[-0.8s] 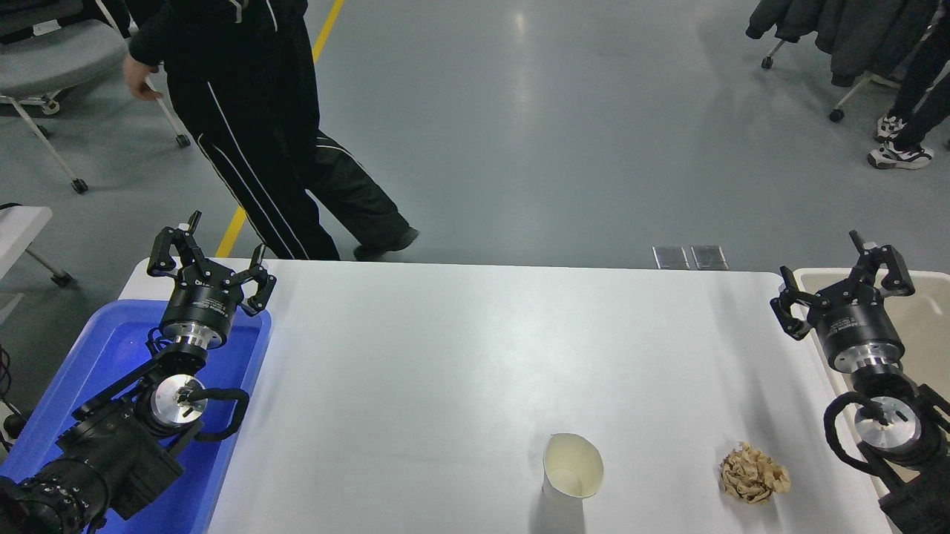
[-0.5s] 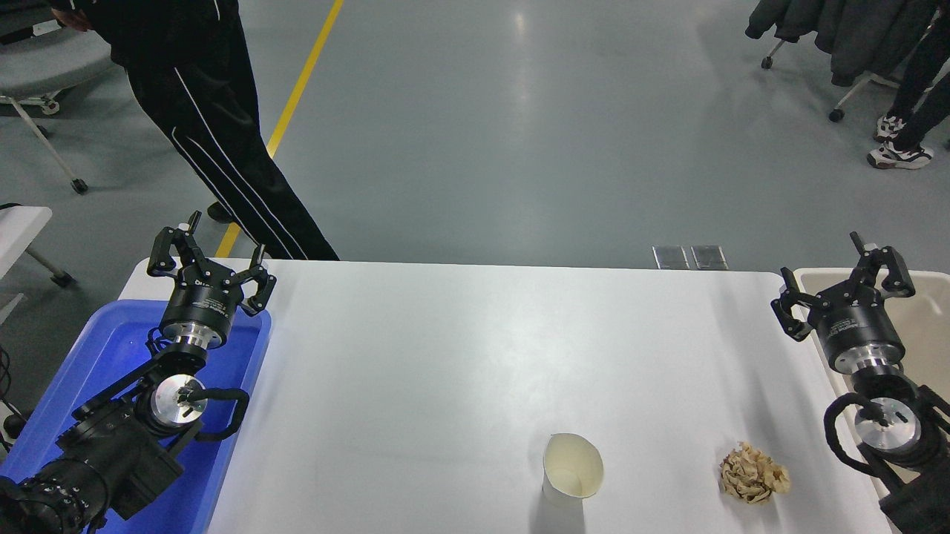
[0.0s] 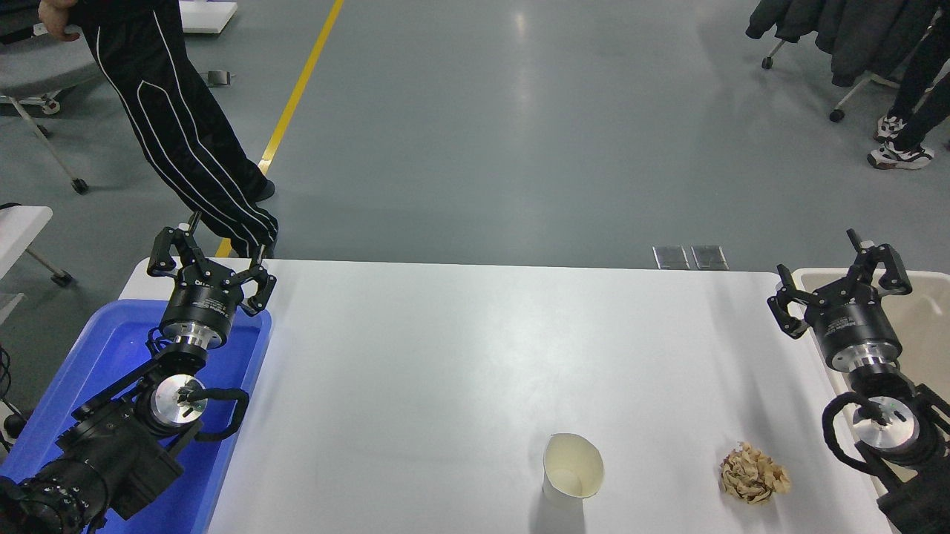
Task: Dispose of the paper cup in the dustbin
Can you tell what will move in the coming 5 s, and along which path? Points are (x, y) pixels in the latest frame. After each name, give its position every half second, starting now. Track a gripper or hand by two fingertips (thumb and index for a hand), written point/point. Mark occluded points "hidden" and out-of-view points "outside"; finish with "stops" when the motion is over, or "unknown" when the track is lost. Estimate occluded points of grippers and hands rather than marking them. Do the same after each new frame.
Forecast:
white paper cup: (572, 470) (572, 470) (572, 470) (572, 470) (572, 470) (572, 470) (572, 470) (570, 469) (568, 451) (576, 369) (590, 290)
right gripper: (781, 266)/(851, 230) (762, 263)/(824, 220) (717, 273)/(755, 217) (639, 317)/(647, 294) (588, 400)/(580, 392) (575, 455)/(562, 443) (578, 464)/(563, 451) (584, 463)/(569, 449) (591, 445)/(573, 430) (602, 362)/(582, 349) (619, 282)/(598, 270)
passerby's hand: (77, 36)/(64, 40) (22, 47)/(13, 53) (20, 41)/(20, 50) outside outside outside outside outside outside outside outside

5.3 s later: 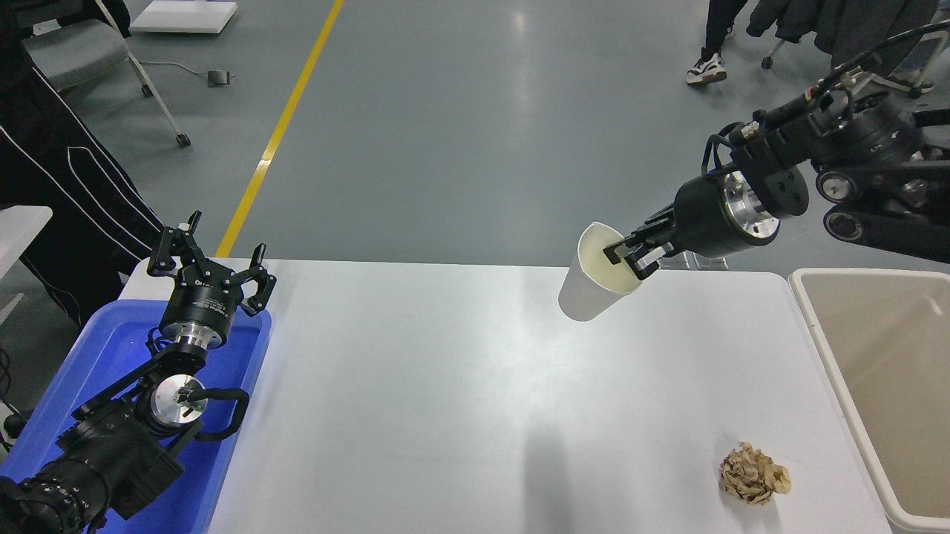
white paper cup: (598, 273) (730, 273) (869, 305) (934, 349) hidden hidden (886, 441) hidden hidden hidden hidden
right gripper: (628, 264)/(606, 252) (762, 270)/(742, 257) (889, 298)/(873, 285) outside outside outside outside (935, 351)/(924, 335) (924, 326)/(903, 296) (832, 315)/(843, 258) (721, 258)/(769, 209)

